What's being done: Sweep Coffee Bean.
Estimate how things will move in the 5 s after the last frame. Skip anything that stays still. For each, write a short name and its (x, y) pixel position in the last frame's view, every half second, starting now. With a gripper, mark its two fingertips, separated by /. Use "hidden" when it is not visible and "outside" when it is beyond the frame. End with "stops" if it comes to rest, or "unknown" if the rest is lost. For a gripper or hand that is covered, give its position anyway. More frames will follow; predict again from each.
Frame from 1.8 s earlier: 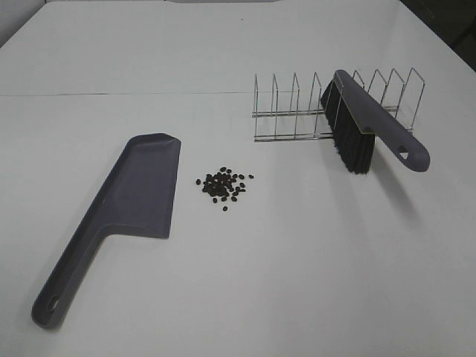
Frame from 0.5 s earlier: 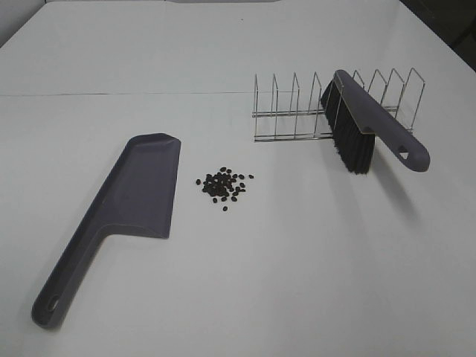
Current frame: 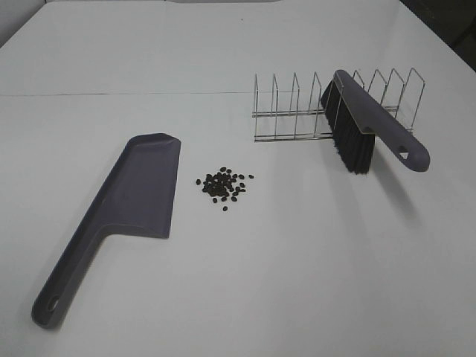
left gripper: outside outside outside outside outside outside outside outside (0, 222)/(61, 230) (22, 233)/(77, 241) (45, 245)/(93, 252)

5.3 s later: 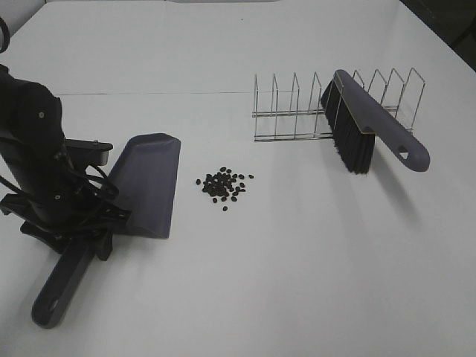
gray dustpan: (119, 213) (120, 213) (120, 209) (115, 210) (111, 214) (106, 218) (102, 222) (101, 222) (100, 224) (100, 225) (102, 221)
gray brush with black bristles: (367, 124) (367, 124) (367, 124) (367, 124) (367, 124) (367, 124) (367, 124) (365, 124) (367, 124) (365, 123) (376, 109)
left gripper: (59, 252)/(104, 260) (70, 249)/(97, 256) (69, 245)/(97, 253) (63, 246)/(91, 253) (58, 249)/(85, 257) (52, 253)/(80, 261) (47, 257)/(76, 265) (46, 258)/(74, 266) (45, 259)/(72, 268) (44, 260)/(71, 268) (46, 257)/(74, 265)
right gripper: outside outside outside outside outside (374, 67)/(418, 67) (353, 99)/(391, 97) (341, 122)/(378, 120) (339, 131)/(376, 129) (348, 138)/(371, 136) (360, 125)/(382, 123)

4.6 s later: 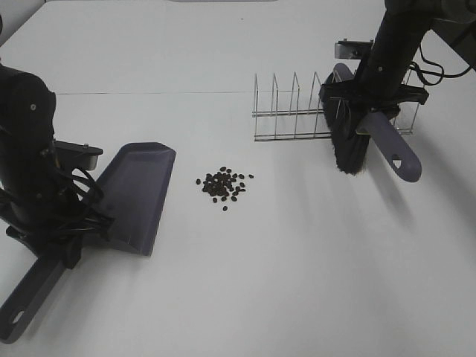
gray dustpan: (100, 225) (102, 220) (118, 221) (128, 217) (132, 215) stops
gray brush with black bristles: (364, 123) (379, 105) (387, 131) (377, 139) (347, 181) (277, 216) (216, 215) (189, 194) (214, 147) (286, 149) (292, 171)
pile of coffee beans: (222, 186) (222, 186) (222, 186) (222, 186) (222, 186) (222, 186) (177, 197) (150, 203) stops
left gripper: (44, 260)/(71, 268) (46, 256)/(75, 264) (64, 257)/(92, 265) (75, 251)/(102, 261) (78, 248)/(104, 259) (79, 246)/(104, 257) stops
right gripper: (349, 138)/(370, 136) (362, 122)/(385, 120) (366, 146)/(393, 142) (355, 153)/(382, 148) (331, 192)/(354, 185) (261, 223)/(284, 217) (200, 217)/(225, 213) (174, 201)/(199, 197) (204, 166)/(228, 160) (274, 167)/(296, 160) (278, 187)/(301, 181)

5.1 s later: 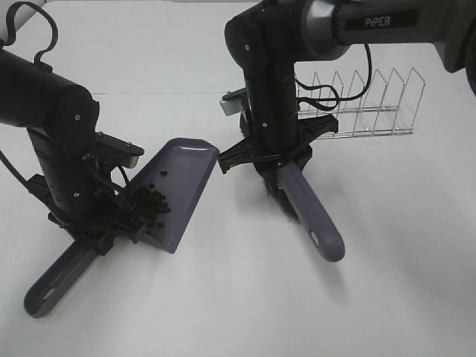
gray dustpan: (133, 213) (133, 213) (133, 213) (133, 213) (133, 213) (133, 214) (131, 217) (129, 220) (127, 222) stops
gray brush with black bristles: (289, 177) (231, 203) (223, 166) (240, 134) (320, 140) (387, 160) (380, 144) (374, 129) (368, 122) (362, 122) (362, 122)
pile of coffee beans: (149, 204) (149, 204) (149, 204) (149, 204) (148, 204) (148, 205) (146, 208) (145, 211) stops
left gripper: (79, 244)/(103, 255) (79, 244)/(103, 255) (79, 244)/(103, 255) (79, 244)/(103, 255) (79, 244)/(103, 256) (77, 246)/(102, 258) (76, 249)/(100, 261) (74, 252)/(99, 263) (72, 253)/(98, 265) stops
right gripper: (274, 193)/(297, 187) (208, 208)/(237, 206) (203, 178)/(231, 175) (223, 150)/(250, 147) (301, 155)/(328, 151) (366, 175)/(394, 171) (361, 160)/(388, 156) (357, 144)/(381, 141) (352, 137)/(375, 135) (347, 138)/(369, 136) (342, 124)/(369, 123)

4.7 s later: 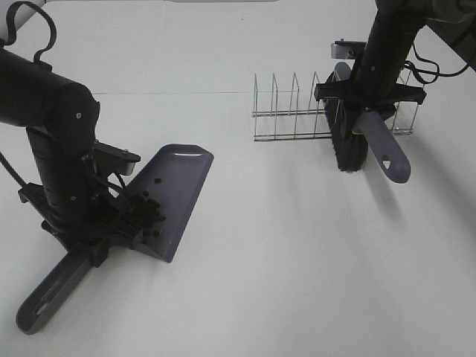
gray dustpan: (126, 223) (129, 224) (131, 225) (135, 224) (142, 216) (149, 207) (153, 202) stops
pile of coffee beans: (144, 213) (144, 214) (145, 215) (147, 213) (153, 204) (159, 196) (163, 190) stops
left gripper: (71, 254)/(97, 267) (75, 258)/(101, 269) (78, 261)/(106, 270) (82, 262)/(111, 269) (84, 251)/(122, 260) (86, 239)/(133, 250) (88, 233)/(139, 244) outside outside outside outside
right gripper: (345, 138)/(367, 136) (340, 117)/(369, 116) (335, 95)/(371, 96) (332, 74)/(374, 77) (335, 54)/(378, 57) (339, 33)/(383, 38) (360, 41)/(400, 45) (409, 92)/(438, 92) (458, 143)/(475, 138) outside outside

